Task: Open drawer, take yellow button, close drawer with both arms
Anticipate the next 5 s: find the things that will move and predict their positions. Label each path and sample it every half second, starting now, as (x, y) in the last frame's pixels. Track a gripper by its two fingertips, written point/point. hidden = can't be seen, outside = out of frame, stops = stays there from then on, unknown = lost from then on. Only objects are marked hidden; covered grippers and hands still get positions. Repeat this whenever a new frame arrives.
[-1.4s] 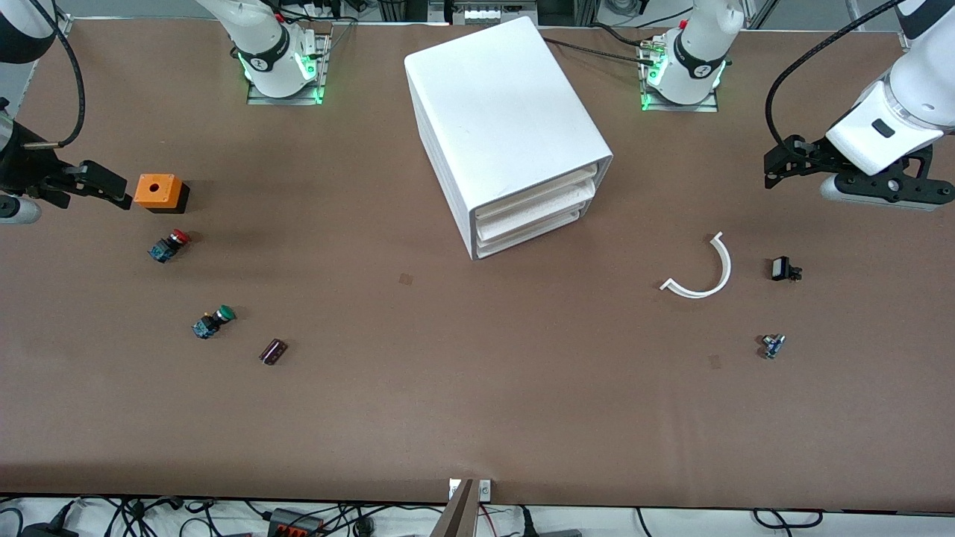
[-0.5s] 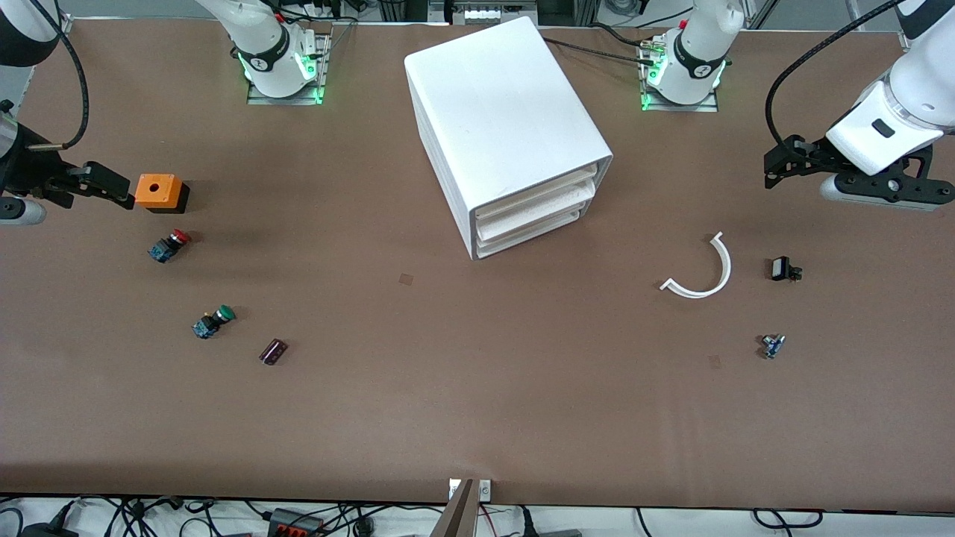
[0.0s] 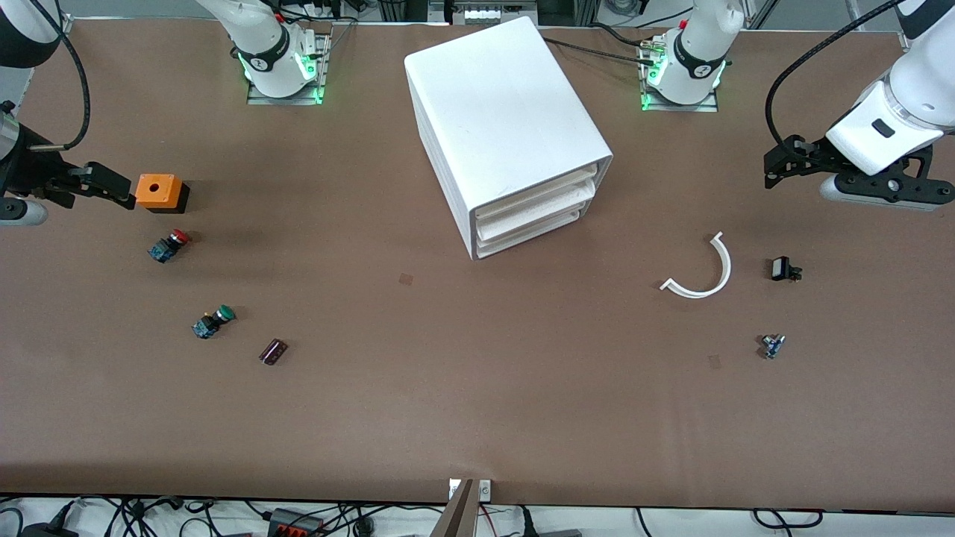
white top drawer: (509, 137) (509, 137) (509, 137) (509, 137) (509, 137) (509, 137) (509, 137) (509, 137) (509, 138) (521, 161) (537, 190)
yellow push button: hidden hidden hidden hidden hidden hidden hidden hidden hidden (529, 189) (548, 217)
robot's left gripper: (768, 184)/(828, 191) (768, 184)/(828, 191) (767, 179)/(827, 187) (708, 133)/(754, 147) (628, 144)/(653, 169) (597, 183)/(604, 209) (582, 192)/(580, 211) (560, 178)/(557, 193) (549, 178)/(549, 181) (565, 206)/(565, 209) (585, 235)/(585, 238)
robot's right gripper: (74, 203)/(130, 204) (74, 203)/(130, 204) (74, 203)/(131, 204) (75, 203)/(131, 204) (76, 204)/(132, 205) (79, 206)/(135, 208) (79, 206)/(135, 208) (79, 206)/(135, 208) (79, 206)/(135, 208) (83, 209)/(139, 210) (163, 240)/(217, 231)

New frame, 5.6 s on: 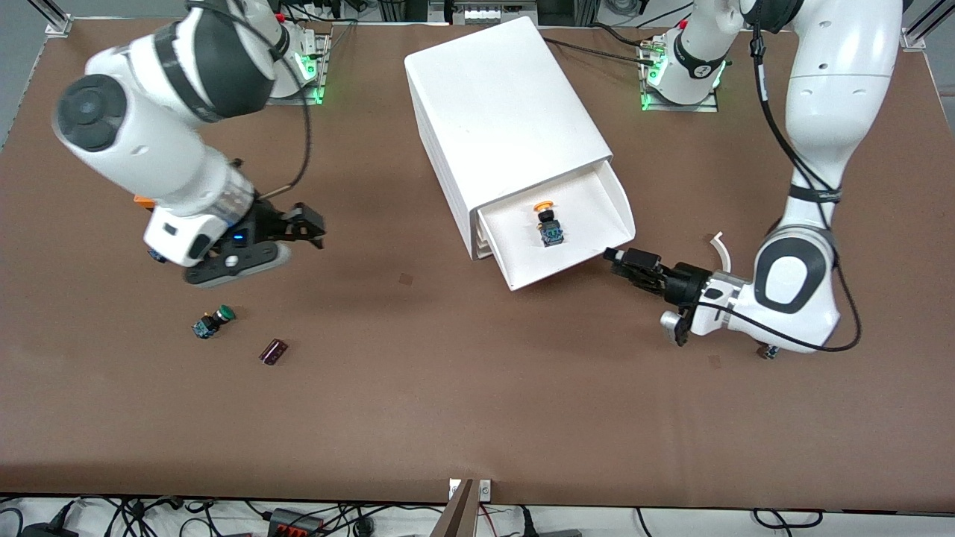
yellow push button: (548, 224) (548, 224) (548, 224) (548, 224) (548, 224) (548, 224) (548, 224) (552, 227) (488, 250) (424, 273) (353, 296)
robot's left gripper: (604, 252)/(610, 265) (668, 240)/(702, 256) (754, 232)/(809, 246) (775, 238)/(836, 243) stops
robot's right gripper: (265, 260)/(316, 245) (383, 258)/(431, 234) (464, 251)/(513, 229) (516, 250)/(563, 229) (535, 239)/(575, 220) (536, 244)/(570, 228) (542, 243)/(565, 233) (548, 244)/(567, 235) (534, 257)/(556, 248) (406, 303)/(430, 297) (323, 326)/(344, 322)

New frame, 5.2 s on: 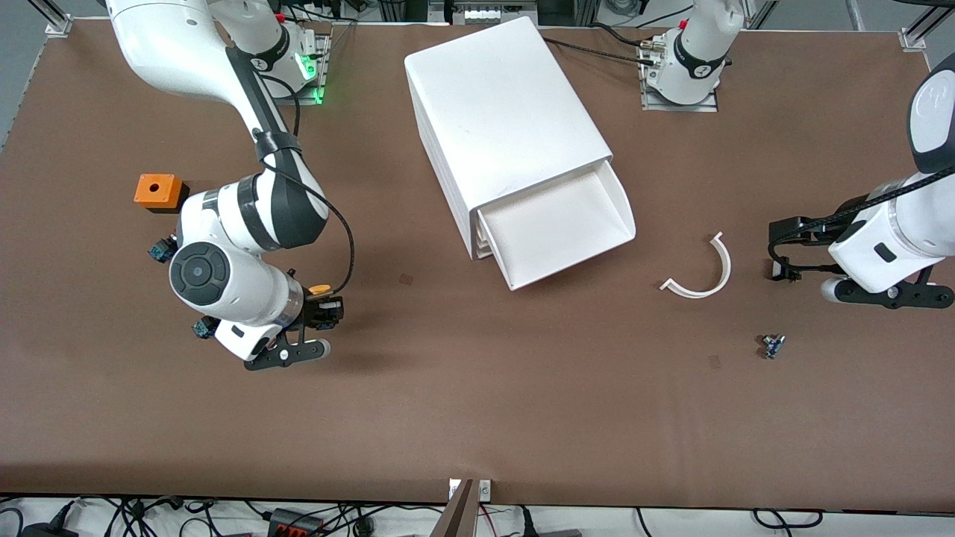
white top drawer: (539, 195) (539, 195) (539, 195) (539, 195) (534, 186) (509, 137) stops
yellow push button: (324, 304) (330, 285) (340, 276) stops
robot's left gripper: (774, 239)/(834, 242) (755, 247)/(812, 243) (663, 296)/(710, 285) (601, 298)/(643, 282) (565, 267)/(605, 250) (538, 223)/(577, 205) (534, 216)/(573, 199) (529, 209)/(569, 194) (555, 226)/(596, 209) (651, 242)/(702, 233) (758, 231)/(814, 234)
robot's right gripper: (313, 323)/(333, 319) (317, 302)/(336, 299) (327, 293)/(345, 290) (335, 291)/(352, 287) (326, 297)/(357, 288) (272, 298)/(318, 289) (198, 286)/(251, 282) (121, 262)/(178, 264) (44, 244)/(103, 250) (26, 236)/(85, 240) (37, 230)/(96, 234)

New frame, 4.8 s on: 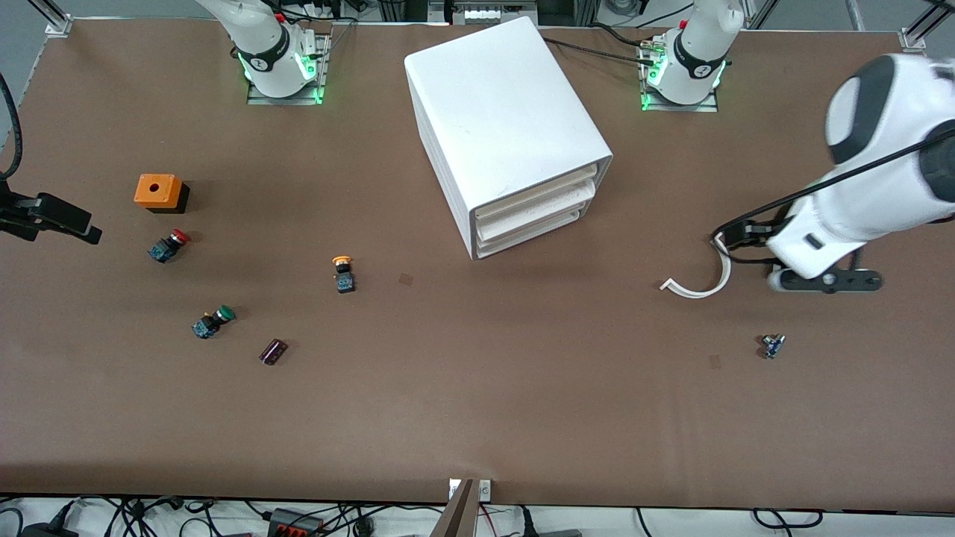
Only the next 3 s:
robot's left gripper: (732, 244)/(787, 244) (784, 187)/(843, 195) (779, 179)/(838, 189) stops
robot's right gripper: (37, 234)/(96, 238) (52, 213)/(110, 216) (61, 204)/(117, 207) (59, 202)/(116, 205) (59, 201)/(116, 204) (53, 203)/(114, 206) (64, 203)/(122, 205)

